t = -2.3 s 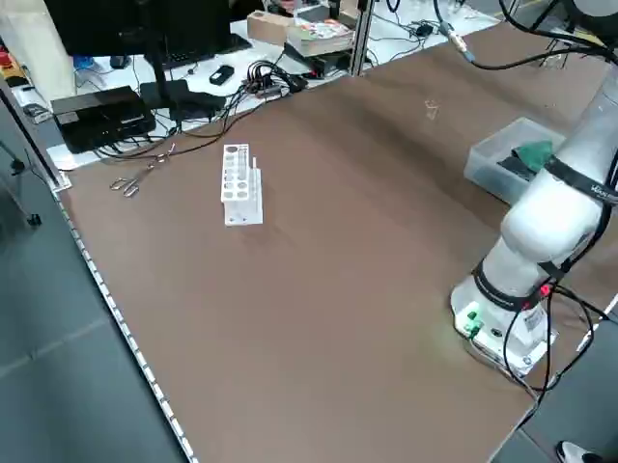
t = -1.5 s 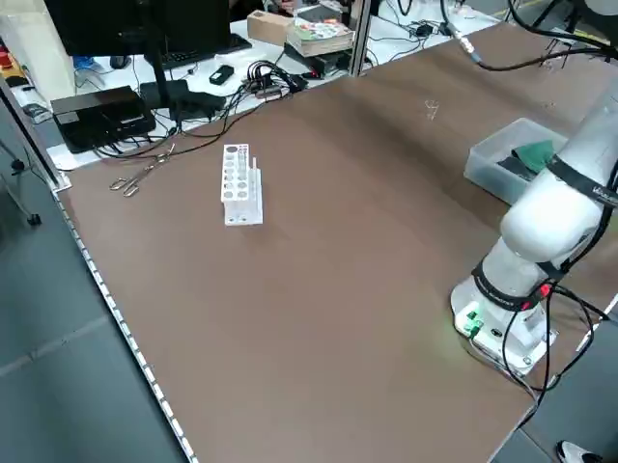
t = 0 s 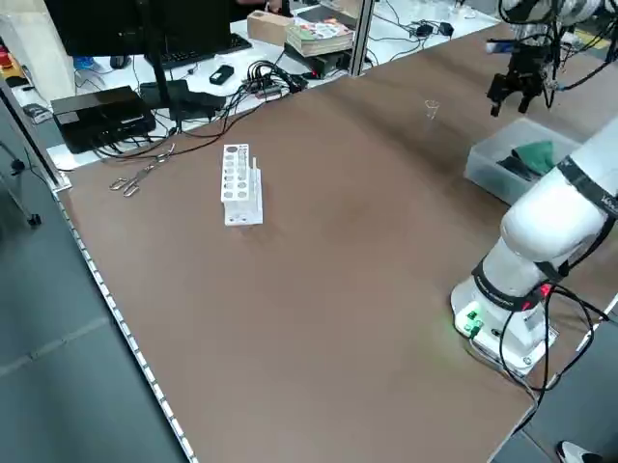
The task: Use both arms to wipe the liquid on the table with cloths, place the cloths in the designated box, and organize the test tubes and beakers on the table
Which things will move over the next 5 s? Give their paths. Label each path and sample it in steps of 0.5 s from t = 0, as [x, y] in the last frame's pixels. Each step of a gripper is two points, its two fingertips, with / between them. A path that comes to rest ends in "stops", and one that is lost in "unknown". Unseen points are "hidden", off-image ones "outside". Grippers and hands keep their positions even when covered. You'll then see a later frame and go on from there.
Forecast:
gray and green cloth: [519, 168] [519, 168] [518, 168] [517, 167] [515, 165] [508, 158] [495, 126] [459, 118] [408, 124] [395, 156] [383, 187]
green cloth: [534, 155] [534, 155] [534, 155] hidden hidden [534, 155] [534, 155] [533, 156] [531, 158] [532, 144] [533, 130]
left gripper: [493, 116]/[521, 112] [504, 140]/[530, 136] [509, 157]/[533, 154] [506, 163]/[527, 163] [504, 164]/[521, 167] [506, 148]/[512, 149] [495, 106]/[501, 108] [460, 92]/[466, 94] [410, 96]/[416, 97] [394, 135]/[400, 136] [378, 174]/[384, 175]
right gripper: outside outside outside outside outside outside [528, 124]/[551, 123] [526, 135]/[544, 133] [523, 152]/[533, 151] [526, 135]/[534, 135] [529, 118]/[535, 119]

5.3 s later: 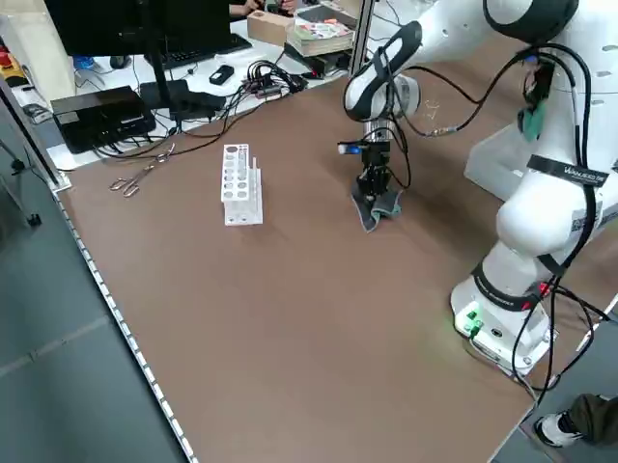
gray and green cloth: [376, 206] [352, 226] [329, 246] [354, 218] [386, 185] [428, 147] [469, 120] [508, 136] [522, 150] [519, 161] [517, 170]
green cloth: [533, 122] [535, 99] [537, 76] [533, 96] [536, 106] [550, 102] [560, 100] [555, 110] hidden hidden hidden
left gripper: [369, 198]/[375, 199] [345, 216]/[351, 217] [321, 234]/[327, 235] [348, 207]/[355, 208] [383, 172]/[389, 173] [428, 126]/[434, 127] [473, 93]/[478, 94] [514, 110]/[520, 111] [512, 109]/[521, 107] [482, 95]/[496, 89] [455, 85]/[472, 76]
right gripper: [530, 108]/[536, 109] [531, 84]/[536, 85] [531, 61]/[537, 62] [526, 83]/[531, 84] [528, 95]/[534, 96] [542, 92]/[547, 93] [553, 90]/[558, 91] [552, 96]/[557, 97] [549, 102]/[555, 103] [546, 109]/[552, 110] [544, 115]/[549, 116]

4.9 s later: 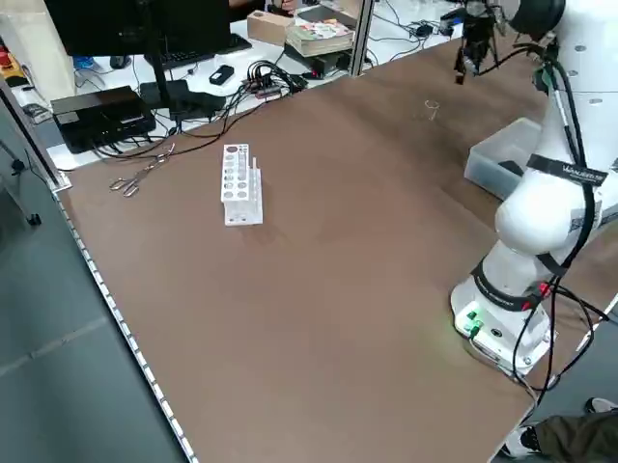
left gripper: [459, 84]/[476, 75] [440, 87]/[454, 77] [426, 91]/[436, 79] [425, 95]/[435, 85] [425, 96]/[433, 88] [425, 97]/[432, 91] [425, 98]/[431, 94] stops
right gripper: [544, 115]/[549, 116] outside outside outside outside outside outside [447, 73]/[463, 84] [434, 78]/[450, 88] [427, 80]/[441, 91] [426, 81]/[440, 92]

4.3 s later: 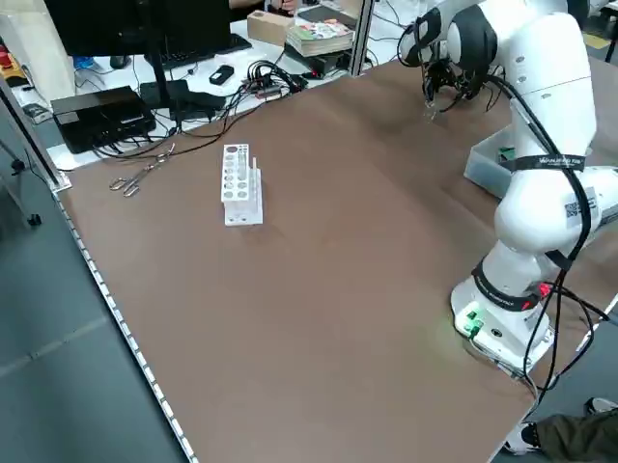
clear glass test tube: [429, 105] [429, 105] [429, 105] [429, 105] [417, 91] [406, 77] [369, 69] [303, 77] [270, 102] [237, 128] [238, 136]
left gripper: [427, 100]/[431, 98] [427, 100]/[431, 98] [427, 99]/[431, 97] [427, 98]/[431, 96] [416, 84]/[420, 82] [405, 69]/[410, 68] [370, 59]/[375, 58] [305, 61]/[310, 61] [271, 86]/[276, 86] [237, 112]/[242, 112] [238, 121]/[244, 120]
right gripper: [427, 80]/[441, 91] [426, 81]/[441, 91] [426, 81]/[440, 92] [425, 82]/[439, 93] [426, 88]/[441, 100] [426, 95]/[443, 107] [426, 99]/[443, 113] [424, 101]/[440, 116] [422, 102]/[436, 115] [420, 102]/[432, 115] [419, 103]/[430, 114]

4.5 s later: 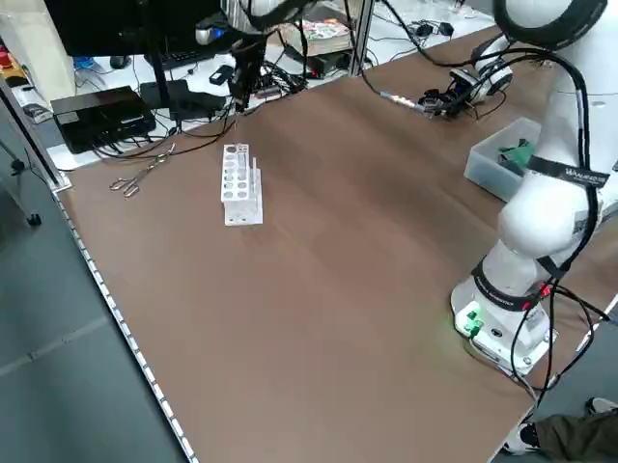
clear glass test tube: [237, 128] [238, 136] [239, 144] [240, 151] [240, 153] stops
small glass beaker: [430, 110] [429, 110] [428, 110] [427, 108] [426, 100] [426, 91] [438, 77] [459, 60] [480, 42] [508, 38] [536, 33]
left gripper: [237, 112]/[242, 112] [238, 121]/[244, 120] [239, 129]/[245, 128] [244, 128]/[251, 126] [259, 85]/[275, 79] [275, 43]/[299, 33] outside outside outside outside outside
right gripper: [420, 102]/[432, 115] [419, 103]/[430, 114] [419, 104]/[429, 114] [418, 103]/[428, 112] [419, 94]/[428, 103] [419, 86]/[429, 94] [432, 72]/[441, 80] [453, 55]/[463, 63] [474, 38]/[484, 46] [503, 32]/[512, 41] [531, 27]/[541, 36]

